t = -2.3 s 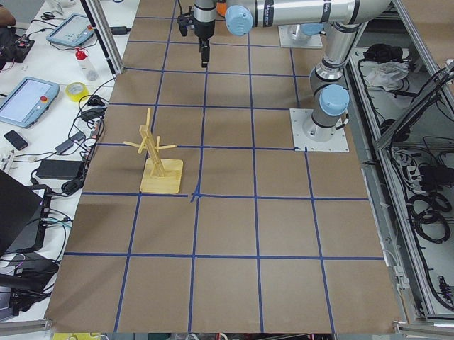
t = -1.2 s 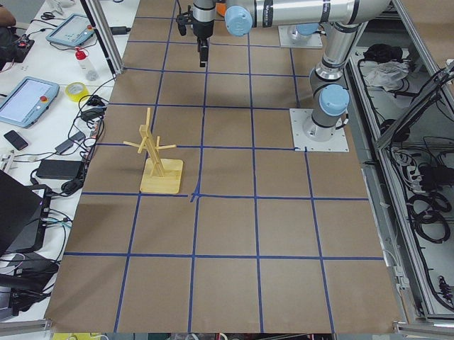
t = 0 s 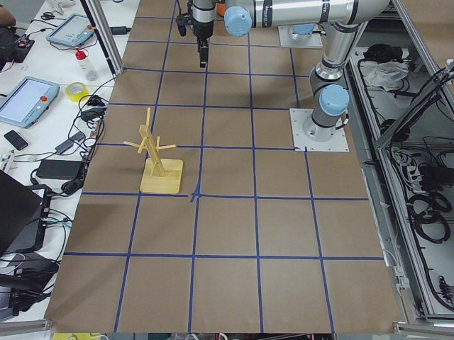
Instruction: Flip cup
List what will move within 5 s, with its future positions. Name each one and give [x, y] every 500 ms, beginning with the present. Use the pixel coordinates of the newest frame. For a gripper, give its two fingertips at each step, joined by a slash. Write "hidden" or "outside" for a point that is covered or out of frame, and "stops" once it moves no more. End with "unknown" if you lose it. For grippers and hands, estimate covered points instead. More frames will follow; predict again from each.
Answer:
light blue cup: hidden hidden hidden hidden hidden hidden hidden hidden [200, 56] [201, 63] [202, 71]
robot's right gripper: [193, 20]/[196, 10] [195, 26]/[196, 16] [197, 29]/[198, 19] [195, 28]/[196, 18] [194, 27]/[195, 18] [194, 28]/[195, 19] [191, 24]/[191, 15] [190, 38]/[187, 29] [199, 61]/[191, 52] [206, 72]/[194, 66] [209, 76]/[195, 73]

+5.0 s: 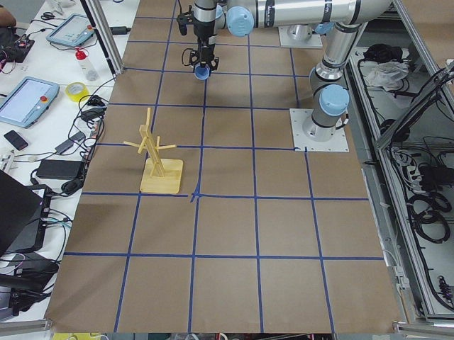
light blue cup: [202, 71] [202, 73] [203, 76] [203, 77] [203, 77] [202, 77] [202, 77] [202, 77] [202, 78] [198, 78] [188, 78]
robot's left gripper: [203, 68]/[200, 54] [203, 68]/[200, 54] [203, 69]/[200, 55] [203, 69]/[201, 56] [203, 72]/[201, 58] [202, 79]/[199, 63] [202, 80]/[199, 63] [200, 80]/[198, 63] [202, 79]/[200, 63] [201, 73]/[199, 68] [186, 71]/[186, 70]
robot's right gripper: [209, 76]/[195, 72] [209, 81]/[195, 79] [211, 80]/[195, 78] [212, 60]/[196, 57] [217, 23]/[204, 18] outside outside outside outside outside outside

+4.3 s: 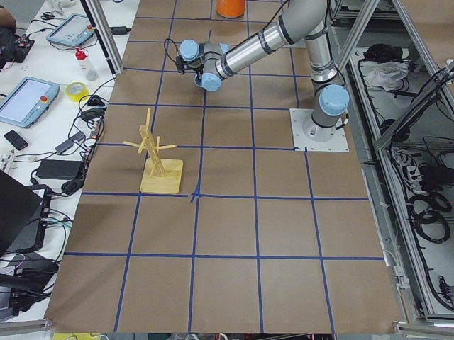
light blue cup: [202, 78] [193, 78] [183, 78] [175, 86] [168, 96] [165, 106] [171, 113] [172, 113] stops
robot's left gripper: [202, 76]/[200, 64] [194, 75]/[193, 71] [179, 70]/[179, 68] [166, 79]/[167, 78] [161, 93]/[161, 92] [166, 100]/[166, 99] [169, 103]/[169, 102] [171, 104]/[172, 100] [175, 95]/[178, 82] [195, 73]/[196, 59] [210, 62]/[210, 47]

